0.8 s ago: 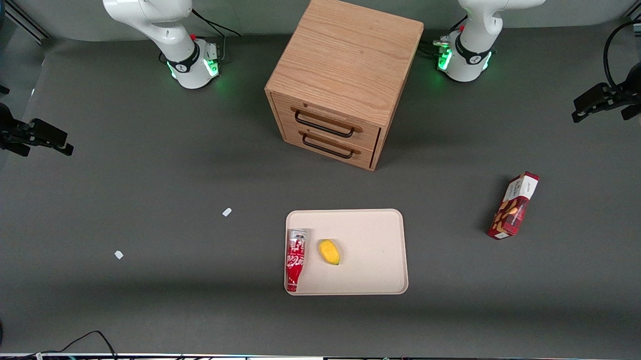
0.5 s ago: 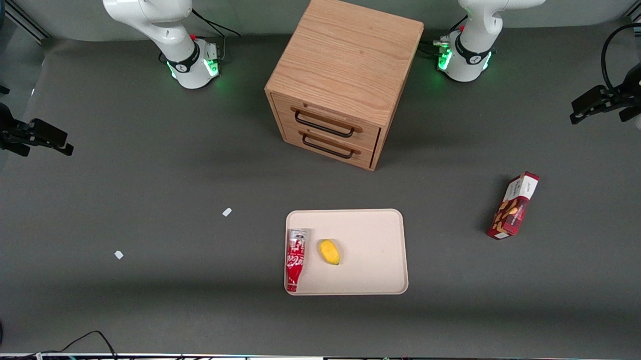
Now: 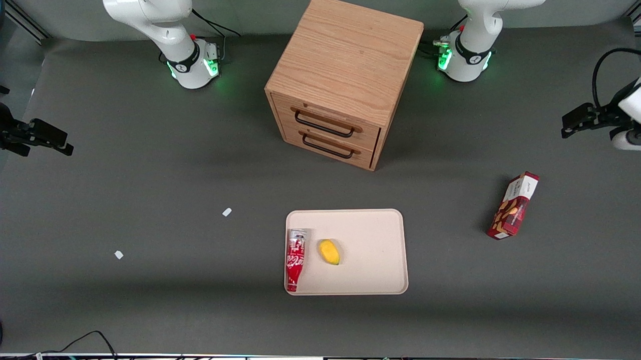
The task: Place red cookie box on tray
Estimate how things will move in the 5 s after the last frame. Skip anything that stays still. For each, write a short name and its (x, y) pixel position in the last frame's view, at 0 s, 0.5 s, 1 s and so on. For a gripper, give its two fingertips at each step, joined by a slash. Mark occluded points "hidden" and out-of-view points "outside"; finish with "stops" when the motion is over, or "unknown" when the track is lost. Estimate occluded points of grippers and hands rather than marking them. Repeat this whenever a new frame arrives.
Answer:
red cookie box: (514, 205) (514, 205) (514, 205) (514, 205) (514, 205) (516, 207) (530, 198) (532, 183) (476, 197) (424, 225) (412, 232)
gripper: (564, 134)/(609, 136) (545, 167)/(585, 176) (515, 187)/(547, 199) (505, 197)/(534, 210) (503, 203)/(526, 213) (514, 208)/(518, 210) (527, 204)/(531, 206) (542, 180)/(546, 181) (468, 199)/(473, 199) (415, 233)/(419, 233) (394, 241)/(397, 241)

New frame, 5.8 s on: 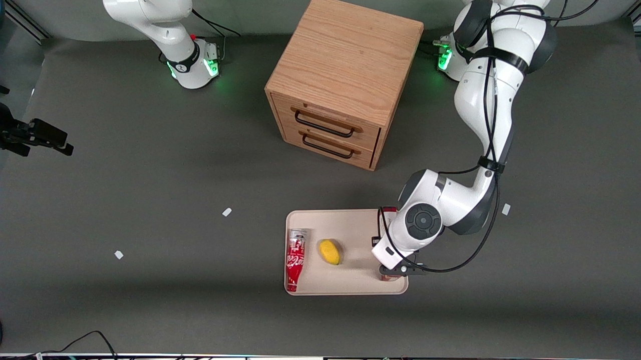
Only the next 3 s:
gripper: (388, 246)/(392, 246) (388, 249)/(399, 249) (380, 252)/(410, 250) (390, 254)/(421, 250) (449, 219)/(484, 214) (523, 178)/(562, 178) (551, 148)/(593, 147)

